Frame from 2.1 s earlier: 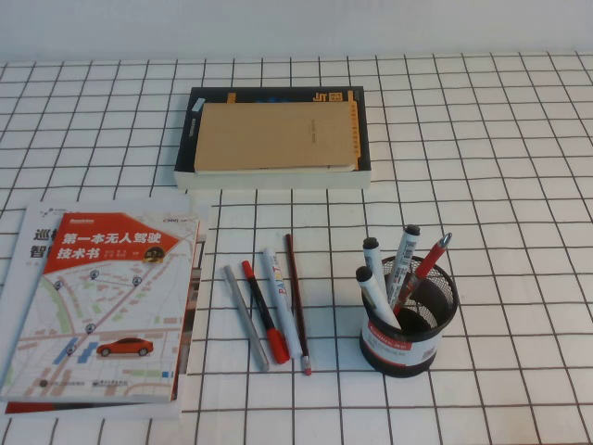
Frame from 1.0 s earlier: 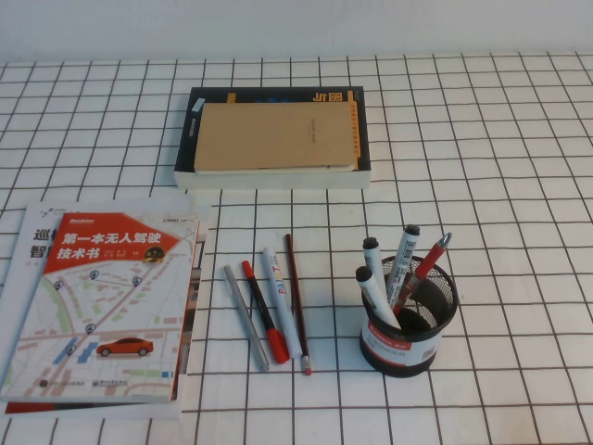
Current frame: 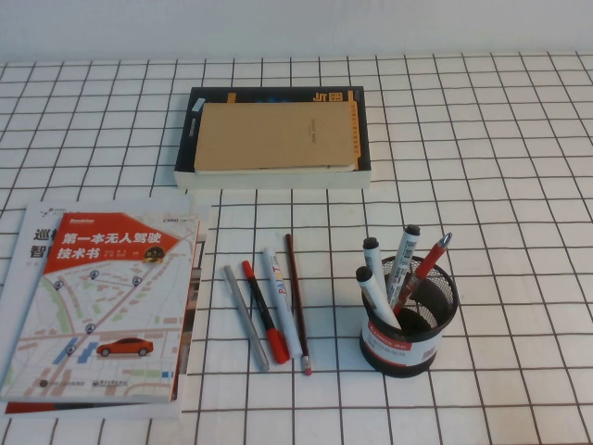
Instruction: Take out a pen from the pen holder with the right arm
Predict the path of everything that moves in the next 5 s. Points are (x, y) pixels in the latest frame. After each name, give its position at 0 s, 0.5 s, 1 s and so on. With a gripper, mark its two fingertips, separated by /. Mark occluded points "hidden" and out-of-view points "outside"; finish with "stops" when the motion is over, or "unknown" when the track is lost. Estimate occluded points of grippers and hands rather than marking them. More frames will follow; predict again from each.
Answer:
black robot gripper: outside outside outside outside (464, 298)/(463, 285) (460, 272)/(485, 261) (471, 260)/(515, 251) (450, 254)/(493, 247) (430, 248)/(471, 243) (410, 242)/(448, 238) (415, 240)/(443, 237)

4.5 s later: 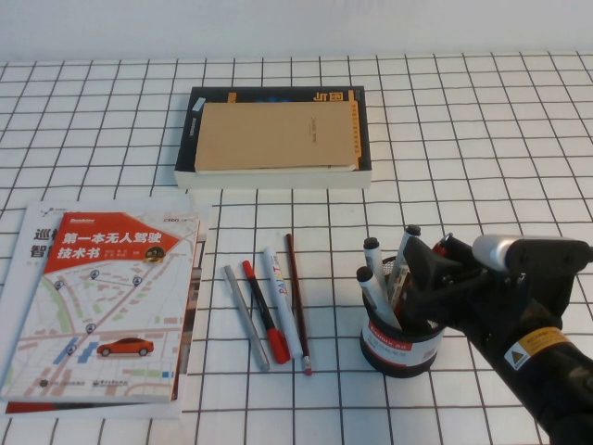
red pen with silver tip: (418, 278) (414, 278) (410, 277) (416, 265) (423, 252) (359, 294) (288, 283) (293, 284) (300, 292) (304, 302) (305, 304)
white marker with black end: (397, 277) (395, 277) (392, 277) (406, 286) (421, 294) stops
black robot gripper: (410, 242)/(448, 238) (415, 240)/(443, 237) (421, 238)/(438, 236) (427, 215)/(447, 211) (433, 192)/(455, 186) (337, 225)/(340, 210) (263, 220)/(278, 214) (274, 226)/(290, 224) (282, 236)/(305, 235) (284, 246)/(316, 246) (327, 203)/(360, 201)

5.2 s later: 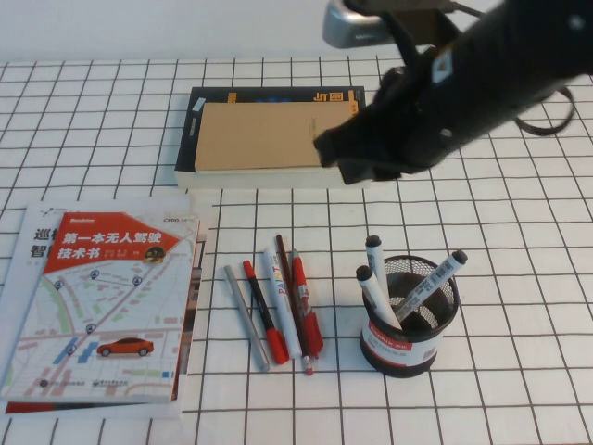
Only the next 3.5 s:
black robot gripper: (348, 181)/(381, 178) (471, 275)/(494, 268) (560, 348)/(574, 337) outside outside outside outside outside

